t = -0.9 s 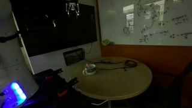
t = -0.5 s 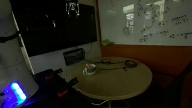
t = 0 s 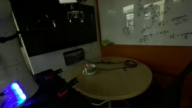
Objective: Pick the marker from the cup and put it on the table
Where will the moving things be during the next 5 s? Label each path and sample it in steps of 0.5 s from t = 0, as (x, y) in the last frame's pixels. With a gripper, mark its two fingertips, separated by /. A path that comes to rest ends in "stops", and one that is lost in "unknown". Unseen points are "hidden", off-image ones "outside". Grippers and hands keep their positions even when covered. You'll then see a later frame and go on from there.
gripper: (82, 25)/(73, 25) (87, 35)/(77, 36) (87, 36)/(77, 37) (88, 49)/(79, 49) (91, 58)/(83, 59) (92, 58)/(83, 59) (90, 61)/(83, 63) (90, 66)/(85, 67) (92, 67)/(88, 68) (91, 68)/(88, 69) (89, 66)/(88, 67)

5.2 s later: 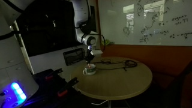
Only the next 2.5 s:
orange marker: (89, 66) (91, 62) (97, 68) (96, 78) (97, 81) (99, 81)
gripper: (89, 64)/(88, 64) (90, 59)/(88, 59) (98, 65)/(97, 65) (95, 75)/(94, 75) (98, 78)/(96, 78) (100, 68)/(94, 70)

